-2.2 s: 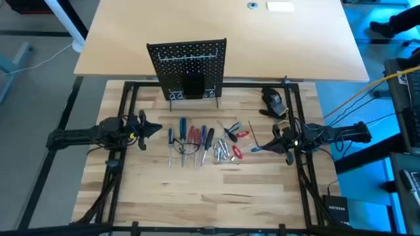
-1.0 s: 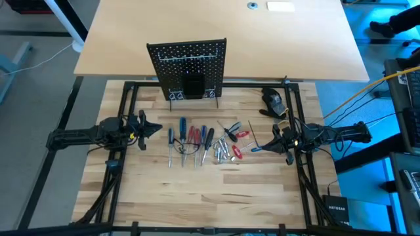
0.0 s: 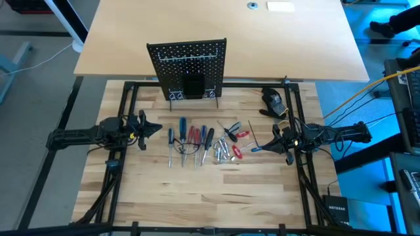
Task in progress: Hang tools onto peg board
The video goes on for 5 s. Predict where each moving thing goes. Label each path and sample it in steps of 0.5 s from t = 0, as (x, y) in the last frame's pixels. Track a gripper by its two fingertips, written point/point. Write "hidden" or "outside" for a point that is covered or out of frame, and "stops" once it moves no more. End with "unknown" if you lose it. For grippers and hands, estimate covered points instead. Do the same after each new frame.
robot's left gripper: (162, 127)/(162, 127) (162, 127)/(162, 127) (162, 127)/(162, 127) (161, 124)/(161, 124) (160, 123)/(160, 123) (160, 120)/(160, 120) stops
robot's right gripper: (262, 149)/(262, 149) (262, 149)/(262, 149) (262, 146)/(262, 145) (259, 129)/(259, 129) (251, 128)/(251, 128) (246, 121)/(246, 121) (233, 132)/(233, 131) (228, 144)/(230, 141) (226, 149)/(229, 146) (223, 149)/(226, 146) (226, 150)/(229, 147)

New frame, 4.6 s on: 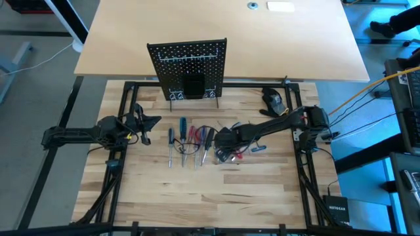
robot's right gripper: (226, 150)/(229, 147) (226, 149)/(229, 146) (227, 145)/(228, 144) (228, 145)/(228, 145) (228, 148)/(231, 145) (229, 147)/(230, 146) (228, 146)/(229, 144) (223, 137)/(224, 135) (207, 112)/(208, 110) (195, 87)/(197, 85) (195, 82)/(197, 80)

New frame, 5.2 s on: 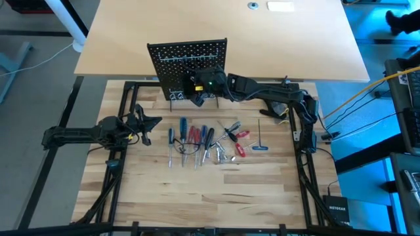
robot's right gripper: (194, 83)/(196, 80) (200, 89)/(203, 82) (212, 129)/(214, 121) (228, 153)/(228, 146) (234, 162)/(233, 156) (234, 162)/(232, 156) (233, 161)/(232, 155) (231, 158)/(231, 155) (223, 150)/(223, 147) (205, 124)/(205, 121) (193, 90)/(194, 87)

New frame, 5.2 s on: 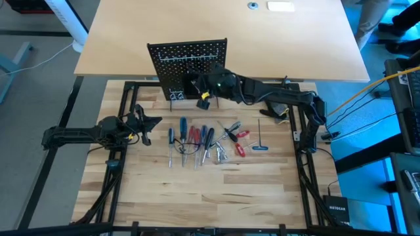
robot's right gripper: (194, 84)/(195, 81) (192, 86)/(194, 80) (199, 99)/(201, 91) (217, 133)/(218, 124) (224, 144)/(224, 137) (222, 149)/(224, 142) (222, 151)/(225, 145) (221, 151)/(224, 144) (222, 149)/(224, 144) (223, 145)/(223, 143) (222, 141)/(222, 140)

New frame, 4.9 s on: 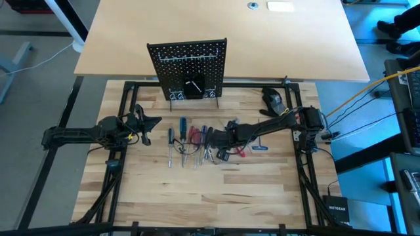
long silver socket: hidden hidden hidden hidden (190, 91) (194, 90) (201, 87) stops
robot's right gripper: (222, 142)/(223, 141) (214, 132)/(214, 130) (204, 106)/(205, 103) (197, 83)/(198, 81) (195, 84)/(198, 80) (201, 99)/(203, 93) (215, 139)/(216, 132) (218, 152)/(219, 146) (222, 155)/(223, 150) (224, 158)/(226, 153) (226, 155)/(229, 151)

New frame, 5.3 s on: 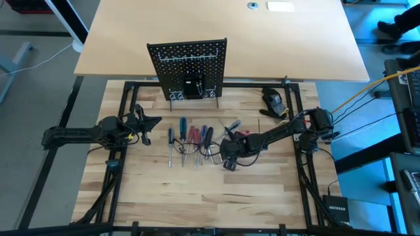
robot's right gripper: (226, 154)/(228, 150) (223, 148)/(224, 142) (221, 146)/(221, 141) (223, 145)/(223, 140) (222, 144)/(222, 142) (222, 143)/(222, 142) (223, 146)/(223, 142) (223, 154)/(224, 148) (222, 154)/(223, 148) (222, 150)/(223, 148) (221, 144)/(221, 142)

